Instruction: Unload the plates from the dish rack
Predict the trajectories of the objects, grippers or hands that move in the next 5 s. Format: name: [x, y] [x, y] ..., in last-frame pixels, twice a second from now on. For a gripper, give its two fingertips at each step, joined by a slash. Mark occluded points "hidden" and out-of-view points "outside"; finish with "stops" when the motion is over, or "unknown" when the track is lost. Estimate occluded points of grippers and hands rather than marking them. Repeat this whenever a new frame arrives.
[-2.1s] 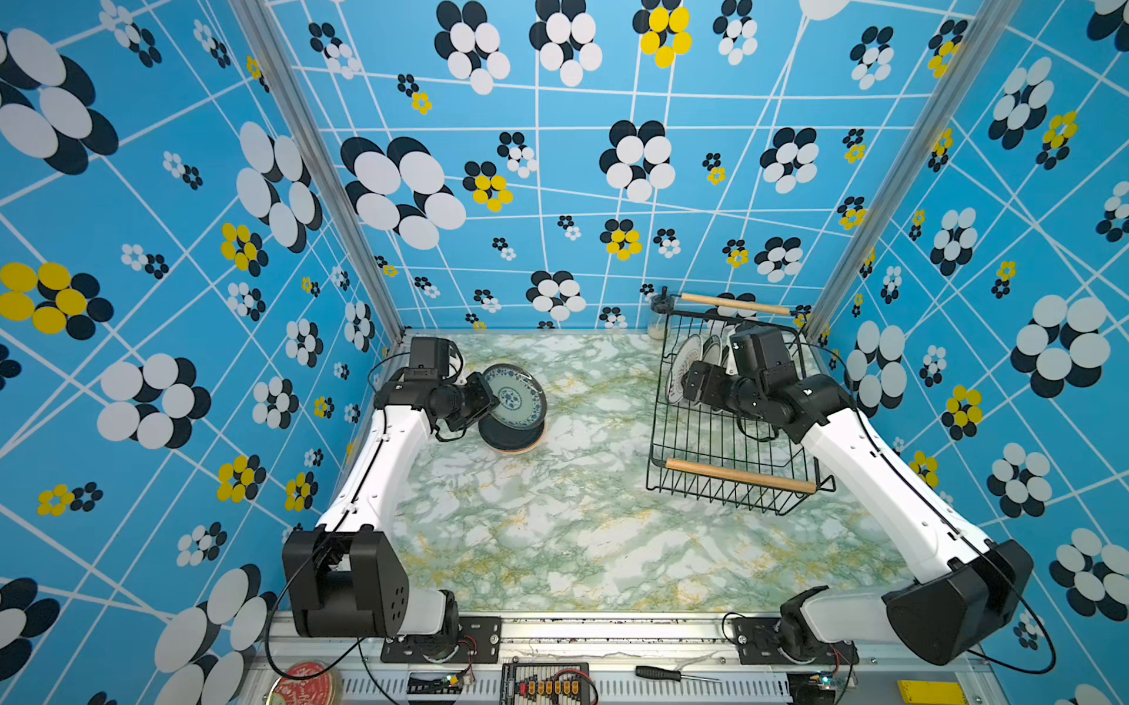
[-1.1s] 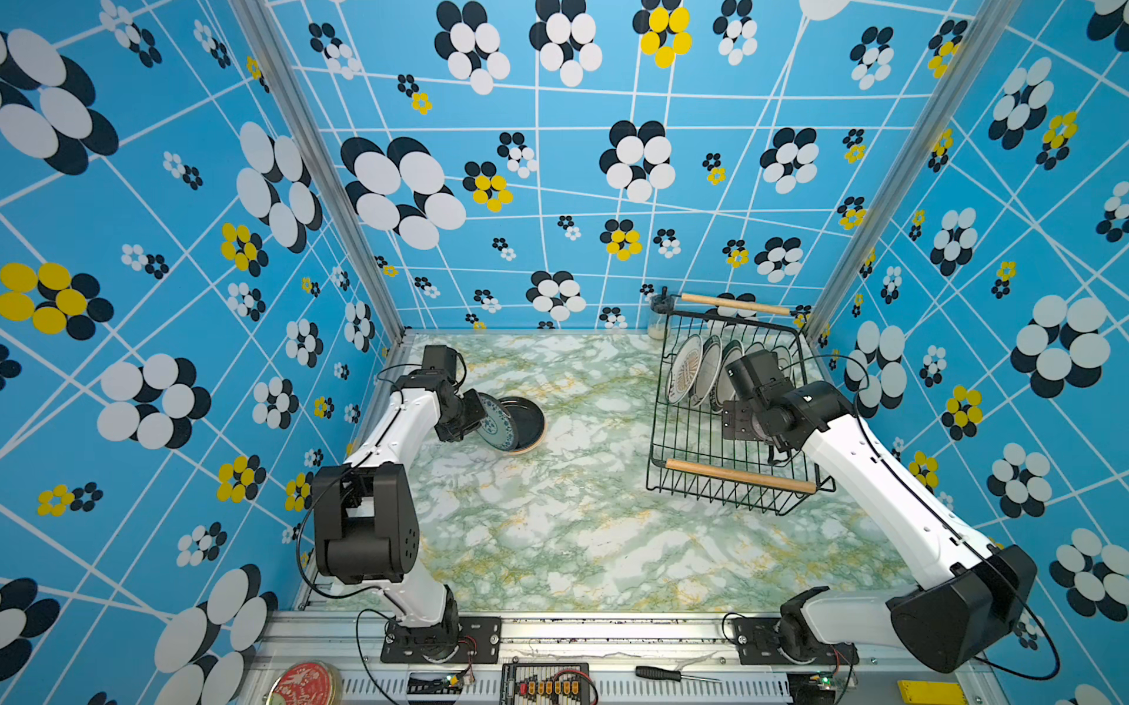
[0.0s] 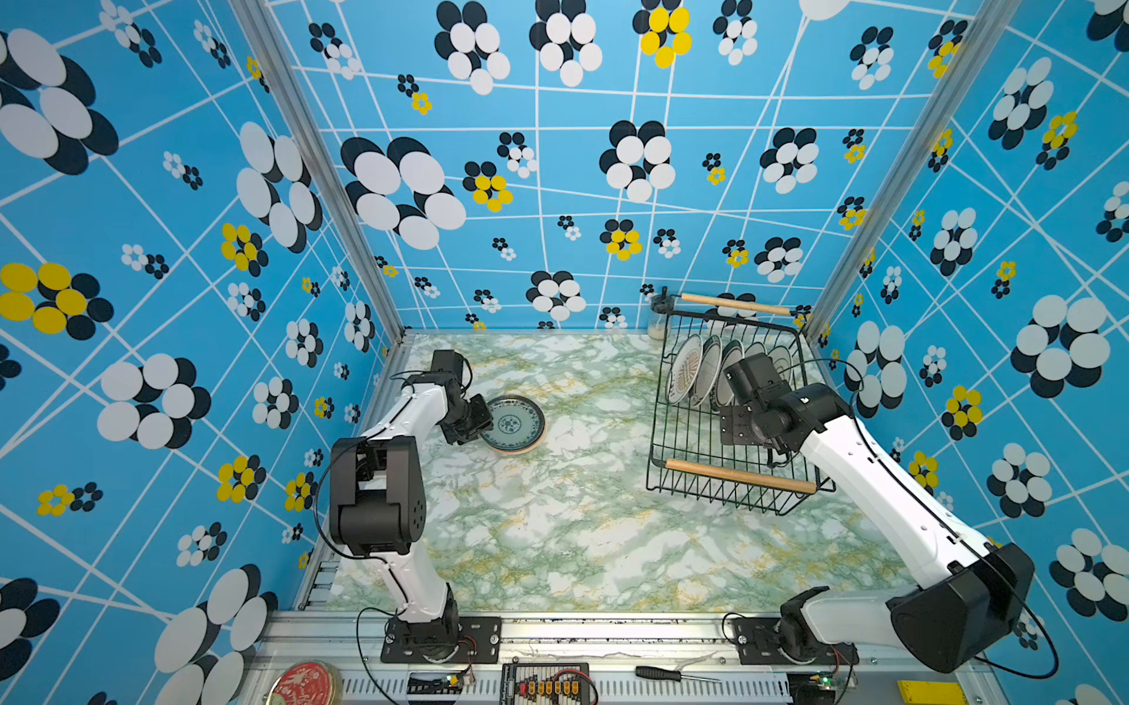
robot's left gripper: [475, 432]/[488, 423] [469, 433]/[504, 414] [480, 431]/[517, 416] [482, 434]/[521, 425] [469, 425]/[509, 414] [454, 426]/[498, 410] [453, 431]/[497, 412] [465, 422]/[506, 402] [464, 424]/[505, 402] [469, 427]/[509, 405] [476, 430]/[516, 409]
robot's right gripper: [734, 427]/[787, 428] [732, 428]/[786, 429] [733, 434]/[787, 434] [729, 437]/[782, 437] [709, 405]/[756, 409] [680, 354]/[715, 360] [676, 351]/[702, 356] [682, 358]/[699, 361] [685, 366]/[694, 368] [688, 365]/[693, 366] [702, 355]/[707, 355]

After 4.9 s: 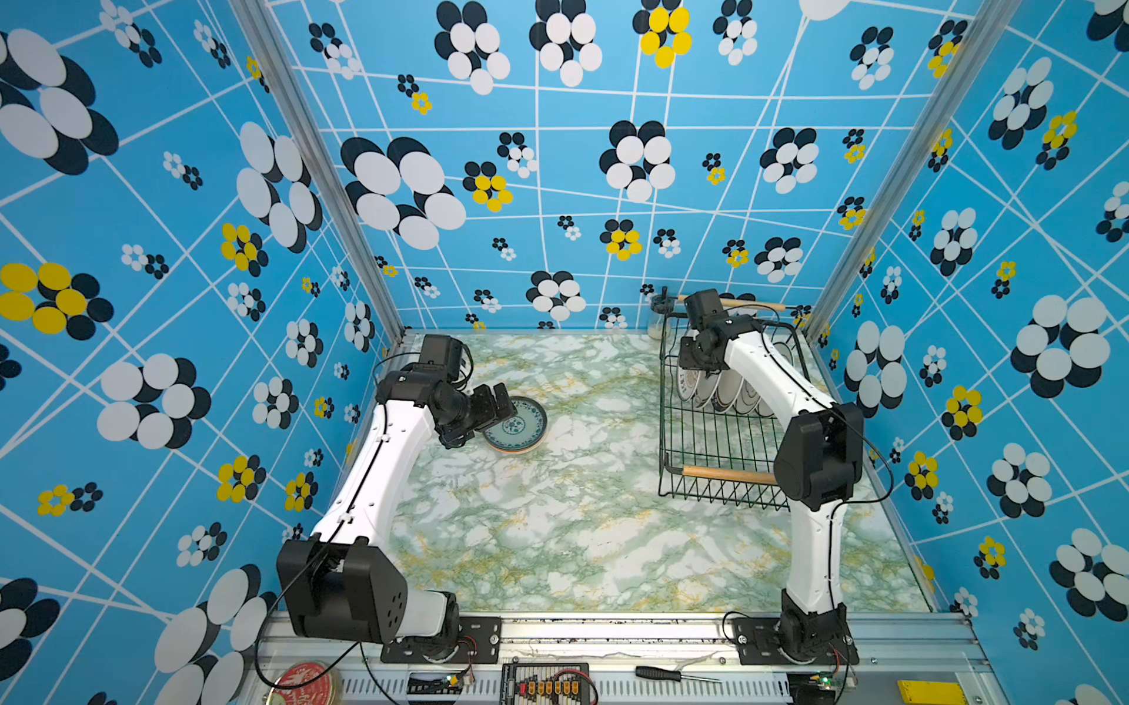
white plate with orange sunburst: [692, 370] [703, 344] [679, 361] [641, 384] [618, 389] [607, 390] [602, 390] [600, 397] [562, 415] [531, 453] [523, 484]
robot's left gripper: [475, 430]/[515, 409] [486, 423]/[522, 402] [508, 408]/[540, 387] [548, 407]/[578, 389] [561, 405]/[588, 389] [573, 405]/[582, 399] [572, 404]/[576, 401] [571, 405]/[572, 404] [532, 420]/[533, 419] [503, 461]/[504, 460] [499, 497]/[500, 496]
robot's right gripper: [697, 360]/[701, 360] [714, 342]/[719, 342] [692, 356]/[696, 358] [647, 388]/[649, 391] [629, 389]/[631, 392] [615, 393]/[616, 396] [609, 392]/[612, 397] [598, 395]/[610, 412] [605, 390]/[635, 407] [652, 387]/[699, 387] [685, 382]/[734, 385]

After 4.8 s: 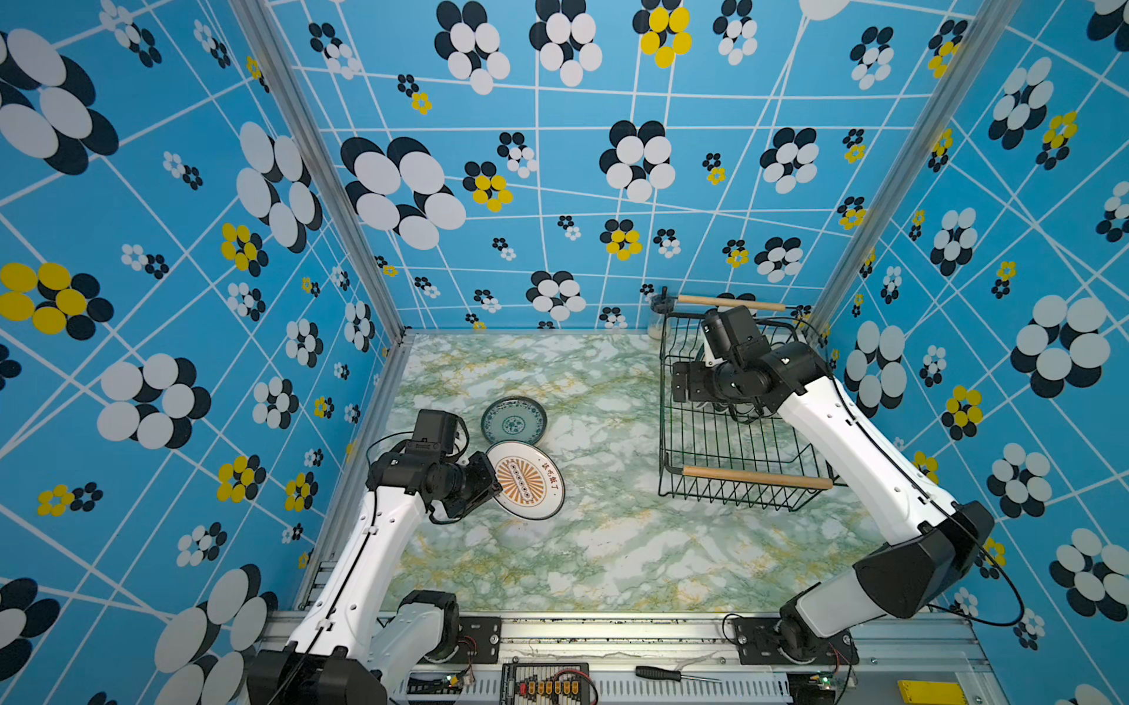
white plate with orange sunburst: [522, 479] [523, 492] [525, 498] [527, 497] stops
robot's left gripper: [499, 487]/[500, 485] [500, 501]/[502, 499] [502, 503]/[503, 502] [504, 503]/[505, 502] [500, 511]/[505, 506] [499, 518]/[505, 513] [493, 522]/[507, 509] [480, 513]/[513, 484] [473, 484]/[509, 457] [464, 471]/[499, 442] [463, 465]/[499, 437]

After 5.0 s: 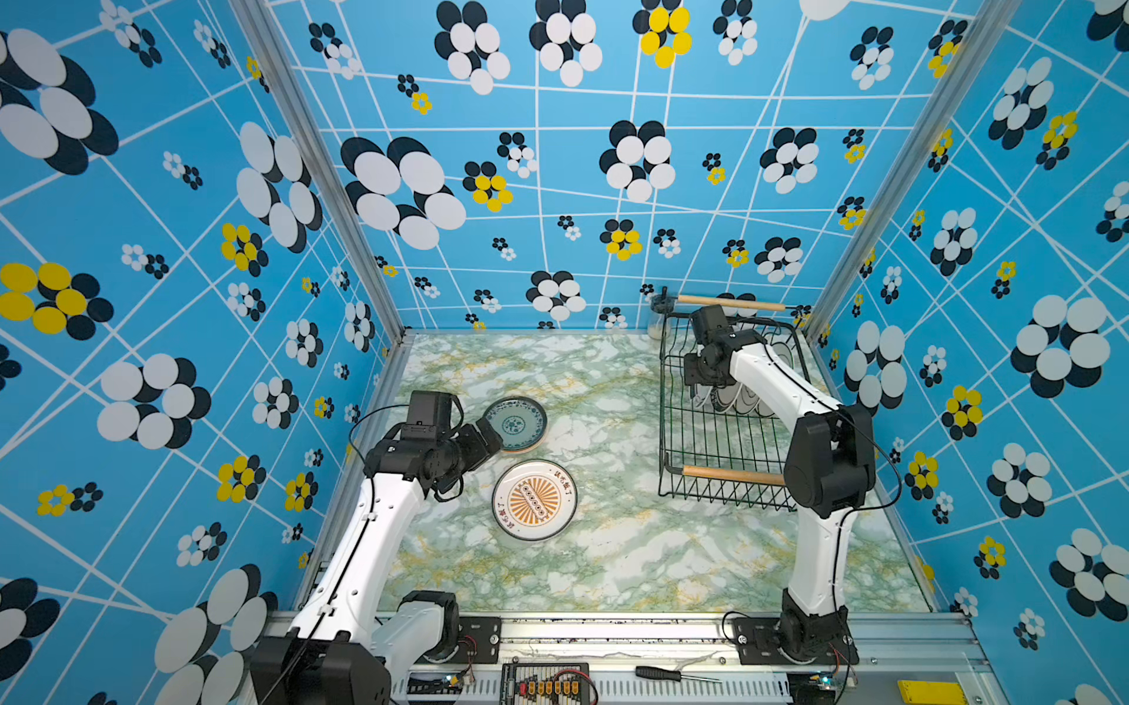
white plate with dark green rim: [709, 372] [707, 370] [704, 370] [707, 372] [712, 368] [713, 344] [681, 349] [642, 366] [619, 378] [609, 384] [607, 384]
robot's left gripper: [463, 465]/[499, 437] [462, 462]/[500, 436] [459, 461]/[498, 435] [456, 460]/[495, 434] [455, 456]/[493, 430] [469, 451]/[507, 429] [510, 429]/[545, 414] [552, 411]/[585, 398] [571, 400]/[597, 388] [584, 394]/[595, 389] [586, 388]/[590, 386]
robot's right gripper: [691, 376]/[717, 375] [698, 370]/[714, 369] [701, 373]/[711, 372] [708, 375]/[712, 375] [711, 371]/[716, 371] [723, 346]/[728, 347] [683, 364]/[686, 367] [651, 373]/[652, 375] [626, 385]/[628, 388] [618, 394]/[619, 397] [613, 391]/[617, 398]

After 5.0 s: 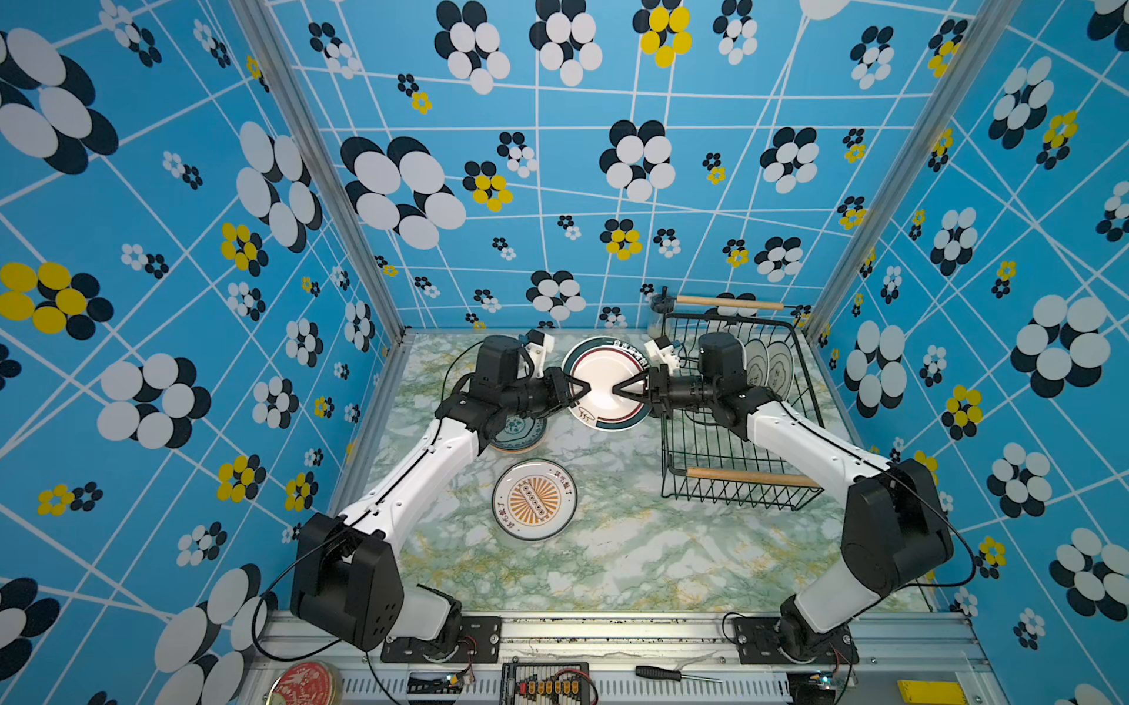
white plate with dark green rim: [607, 384] [587, 388] [563, 408] [532, 449] [516, 491] [518, 502] [523, 501] [528, 499] [533, 499] stops
robot's left gripper: [586, 388]/[590, 386] [574, 389]/[576, 388] [533, 407]/[536, 405] [505, 453]/[508, 450] [499, 496]/[502, 493] [499, 506]/[503, 504] [498, 507]/[504, 502] [496, 511]/[505, 504] [497, 513]/[508, 503] [494, 516]/[510, 502] [485, 495]/[513, 477]
robot's right gripper: [613, 390]/[617, 398] [605, 381]/[616, 398] [628, 380]/[661, 388] [688, 387]/[737, 387] [698, 405]/[748, 404] [698, 412]/[748, 410] stops

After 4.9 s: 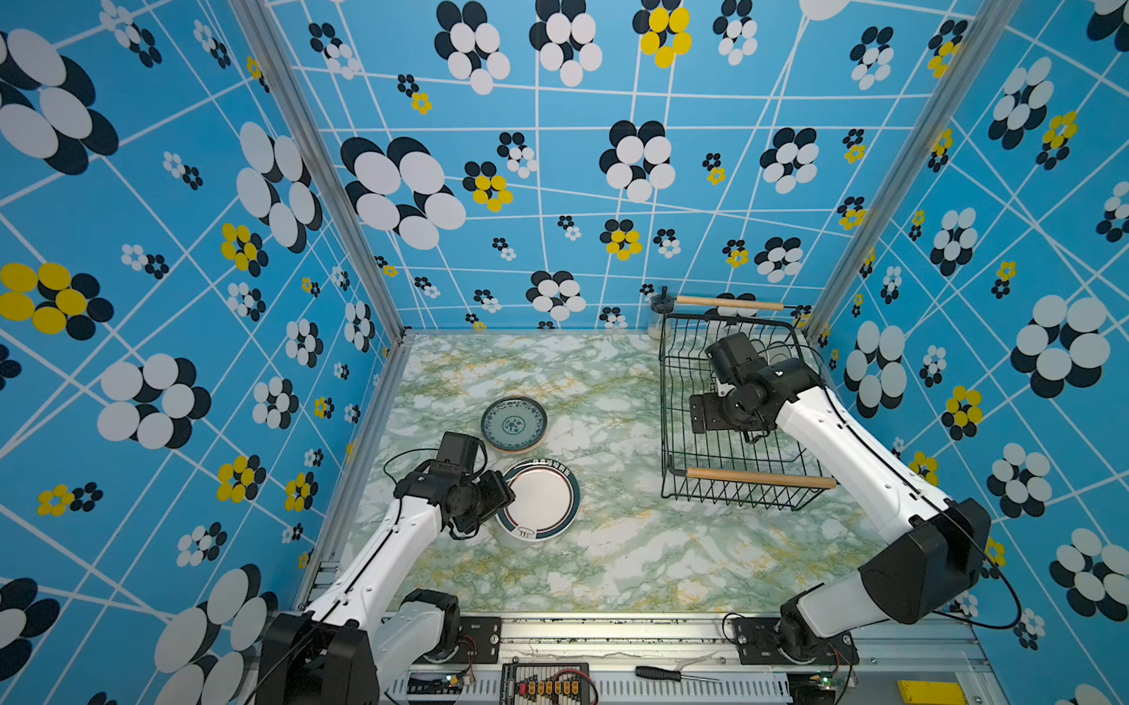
white plate with dark green rim: [730, 375] [730, 375] [730, 375] [730, 375] [730, 375] [728, 375] [722, 374] [724, 369] [731, 361] [738, 352] [721, 348]
robot's left gripper: [488, 509]/[513, 491] [474, 457]/[507, 439] [463, 436]/[504, 417] [455, 436]/[496, 416] [452, 438]/[493, 415] [463, 434]/[502, 413] [461, 433]/[501, 414] [456, 433]/[497, 413] [456, 437]/[496, 416] [460, 438]/[499, 418] [479, 430]/[516, 411]
robot's right gripper: [697, 420]/[746, 418] [709, 413]/[758, 415] [712, 397]/[759, 401] [706, 380]/[750, 387] [699, 365]/[740, 372] [708, 366]/[737, 370] [720, 370]/[731, 371] [728, 377]/[732, 377] [729, 381]/[734, 381] [744, 363]/[749, 363] [739, 352]/[744, 353]

